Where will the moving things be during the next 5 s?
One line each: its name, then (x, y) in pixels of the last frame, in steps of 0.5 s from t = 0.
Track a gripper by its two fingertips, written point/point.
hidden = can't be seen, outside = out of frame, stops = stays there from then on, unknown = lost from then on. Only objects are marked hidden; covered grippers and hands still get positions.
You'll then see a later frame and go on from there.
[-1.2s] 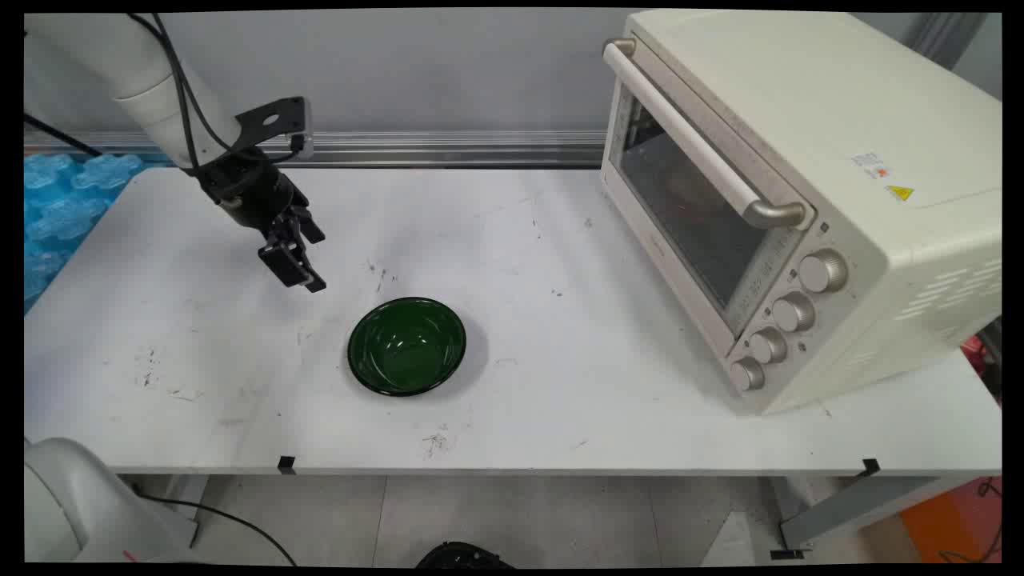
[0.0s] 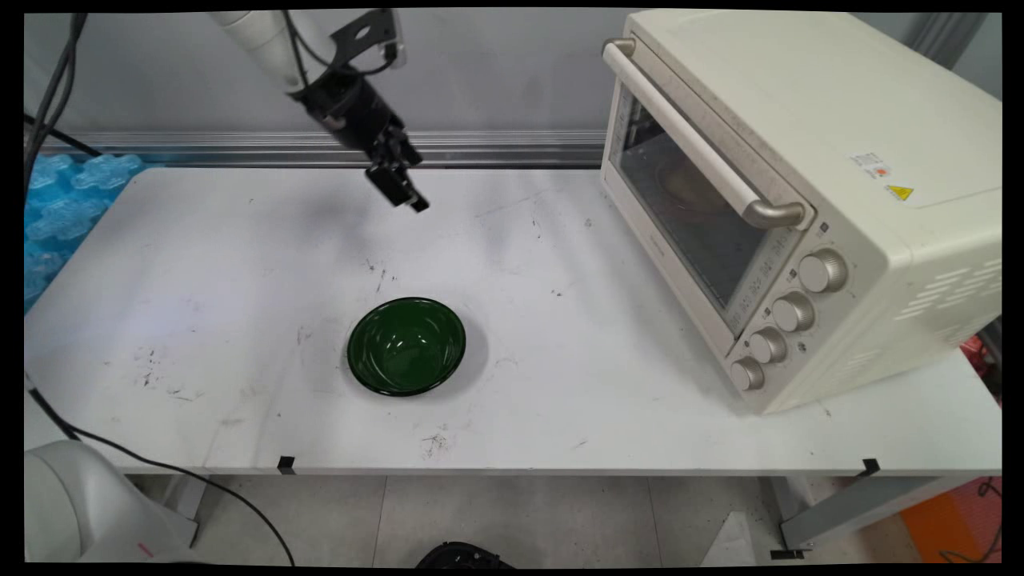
black robot gripper: (421, 206)/(416, 160) (463, 170)/(455, 125) (492, 146)/(483, 106) (522, 116)/(519, 96) (547, 93)/(540, 79) (580, 73)/(572, 62) (615, 54)/(608, 44) (641, 54)/(634, 45) (666, 58)/(658, 48) (675, 71)/(667, 62) (678, 86)/(670, 77)

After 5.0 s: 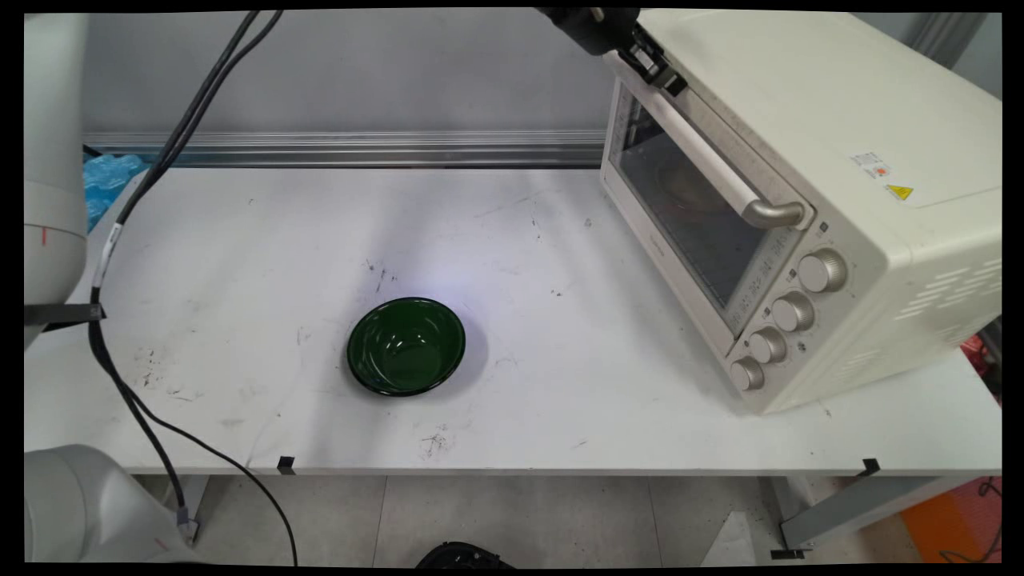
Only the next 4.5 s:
toaster oven door: (691, 186) (691, 186) (682, 190) (668, 196) (651, 203) (639, 211) (627, 218) (615, 227) (605, 237) (597, 246)
black robot gripper: (678, 86)/(670, 77) (674, 98)/(666, 89) (662, 110)/(654, 101) (638, 128)/(630, 118) (611, 147)/(603, 138) (590, 165)/(583, 156) (569, 183)/(562, 174) (551, 201)/(545, 192) (536, 218)/(529, 209) (522, 234)/(515, 224)

